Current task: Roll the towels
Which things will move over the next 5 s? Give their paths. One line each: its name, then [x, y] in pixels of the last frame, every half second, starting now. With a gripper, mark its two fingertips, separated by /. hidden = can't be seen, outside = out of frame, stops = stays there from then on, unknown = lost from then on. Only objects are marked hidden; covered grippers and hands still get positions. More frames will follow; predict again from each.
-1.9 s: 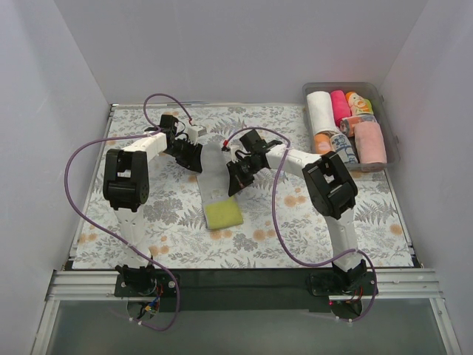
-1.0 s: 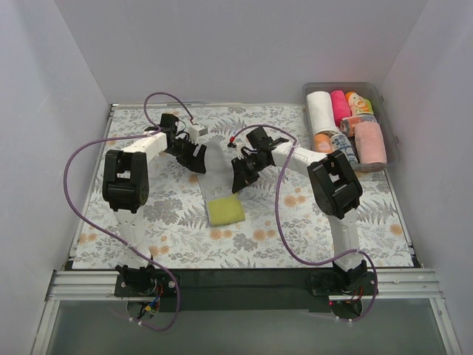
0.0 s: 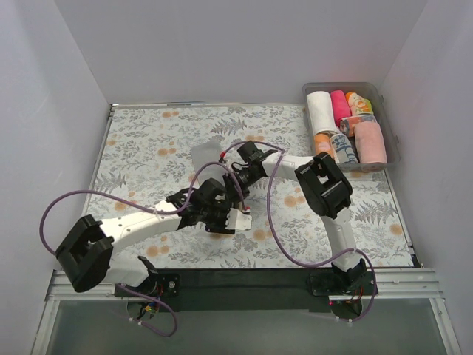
robot's left gripper: [226, 225]/[229, 233] [226, 230]/[226, 231] [224, 243]/[224, 243] [222, 227]/[222, 227] [219, 220]/[219, 220] [220, 220]/[220, 220] [220, 218]/[221, 219] [202, 204]/[209, 210] [213, 220]/[217, 231] [217, 223]/[220, 233] [221, 228]/[222, 229]
robot's right gripper: [223, 209]/[225, 208] [225, 213]/[226, 213] [227, 210]/[228, 210] [226, 207]/[228, 206] [226, 210]/[228, 209] [229, 211]/[233, 209] [233, 214]/[234, 214] stops

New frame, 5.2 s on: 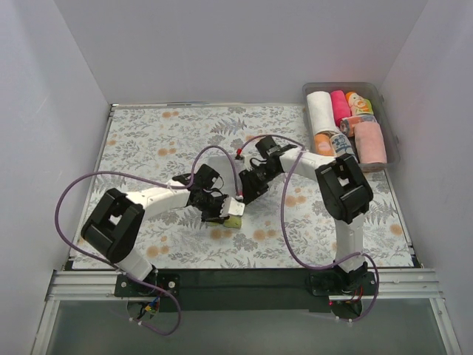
grey and yellow towel: [225, 192] [226, 196] [226, 199] [226, 200] stops
robot's left gripper: [223, 229]/[223, 230] [225, 229]/[226, 229] [229, 231]/[229, 230] [229, 232]/[229, 232] [228, 233]/[229, 232] [207, 209]/[211, 209] [188, 202]/[196, 207] [205, 224]/[210, 234] [220, 231]/[223, 242] [221, 239]/[221, 240] [222, 237]/[222, 238]
robot's right gripper: [242, 204]/[246, 202] [258, 169]/[273, 153] [253, 208]/[257, 187] [230, 230]/[230, 219] [230, 231]/[230, 231] [230, 233]/[230, 233] [229, 232]/[229, 232] [228, 232]/[228, 232] [228, 232]/[228, 232] [230, 231]/[230, 231] [254, 205]/[259, 198]

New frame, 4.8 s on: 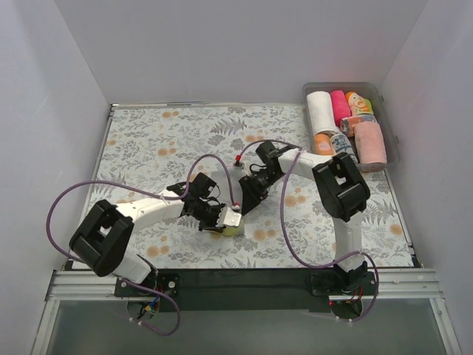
robot's left gripper: [222, 238]/[222, 239] [223, 233]/[223, 233] [224, 230]/[224, 229] [222, 229]/[223, 228] [199, 198]/[204, 198] [201, 216]/[207, 227] [220, 231]/[223, 242] [224, 239]/[224, 240] [226, 239]/[227, 240] [231, 232]/[231, 232] [230, 232]/[231, 232]
robot's right gripper: [242, 213]/[246, 210] [254, 206]/[258, 196] [231, 229]/[231, 212] [231, 229]/[231, 228] [232, 232]/[232, 231] [231, 231]/[231, 230] [232, 234]/[232, 234] [235, 230]/[236, 228] [261, 196]/[266, 187] [258, 215]/[260, 202] [237, 238]/[235, 224]

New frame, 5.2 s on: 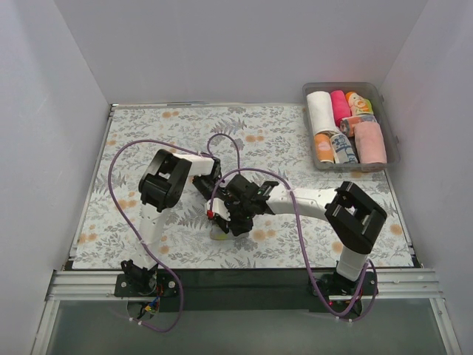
grey and yellow towel: [229, 212] [227, 212] [226, 212] [226, 212] [227, 212] [228, 214] [228, 214] [228, 214] [228, 215] [224, 219] [221, 220]
robot's left gripper: [229, 232]/[231, 231] [210, 199]/[215, 197] [195, 195]/[203, 202] [220, 225]/[223, 237] [223, 232]/[223, 232] [225, 233]/[226, 234] [229, 224]/[229, 224] [229, 221]/[229, 221] [226, 219]/[229, 216] [198, 195]/[204, 197] [191, 205]/[198, 215]
robot's right gripper: [234, 234]/[233, 231] [230, 230]/[230, 230] [229, 227]/[229, 227] [230, 226]/[230, 226] [232, 224]/[233, 224] [250, 194]/[256, 187] [256, 208]/[259, 197] [238, 228]/[237, 213] [233, 222]/[233, 221] [230, 232]/[230, 231] [225, 230]/[225, 230]

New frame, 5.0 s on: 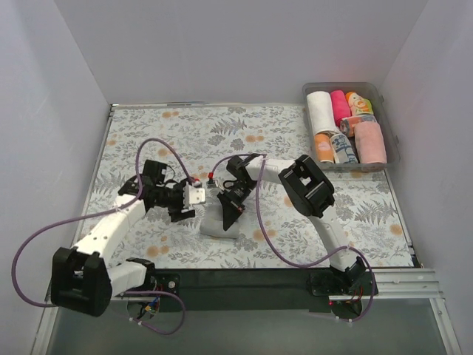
grey and yellow towel: [221, 220] [222, 220] [222, 218] [223, 217] [223, 215] [224, 214] [223, 214] [222, 213] [224, 212] [227, 211] [229, 211]
robot's left gripper: [193, 208]/[200, 219] [214, 232]/[216, 247] [219, 236]/[220, 239] [220, 232]/[221, 234] [222, 221]/[223, 221] [222, 218]/[223, 217] [217, 212]/[221, 207] [188, 195]/[194, 198] [211, 212]/[216, 223] [221, 218]/[222, 220] [226, 216]/[227, 217]
robot's right gripper: [225, 230]/[225, 230] [227, 230]/[227, 230] [229, 227]/[230, 228] [251, 192]/[255, 191] [254, 193]/[257, 188] [229, 222]/[229, 209] [226, 215]/[226, 215] [227, 212]/[227, 212] [227, 211]/[227, 211] [231, 211]/[231, 208] [258, 192]/[262, 182]

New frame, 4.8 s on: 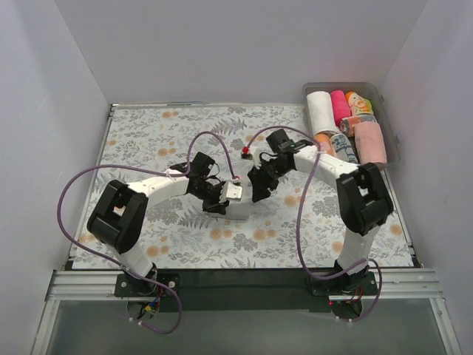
grey and yellow towel: [228, 211] [229, 212] [230, 214] [246, 192] [272, 153] [299, 115] [315, 127] [332, 139] hidden hidden hidden
robot's left gripper: [225, 218]/[226, 220] [228, 216]/[230, 217] [227, 219]/[228, 217] [224, 220]/[225, 218] [202, 205]/[211, 201] [197, 165]/[211, 167] [198, 157]/[213, 155] [196, 165]/[212, 161] [196, 165]/[212, 161] [194, 165]/[211, 162] [193, 169]/[210, 166]
robot's right gripper: [252, 200]/[256, 193] [240, 218]/[241, 201] [234, 228]/[234, 213] [231, 226]/[231, 217] [250, 219]/[251, 212] [295, 130]/[301, 126] [347, 104]/[354, 103] [340, 140]/[346, 140] [349, 136]/[356, 136] [356, 144]/[363, 141] [366, 143]/[373, 140]

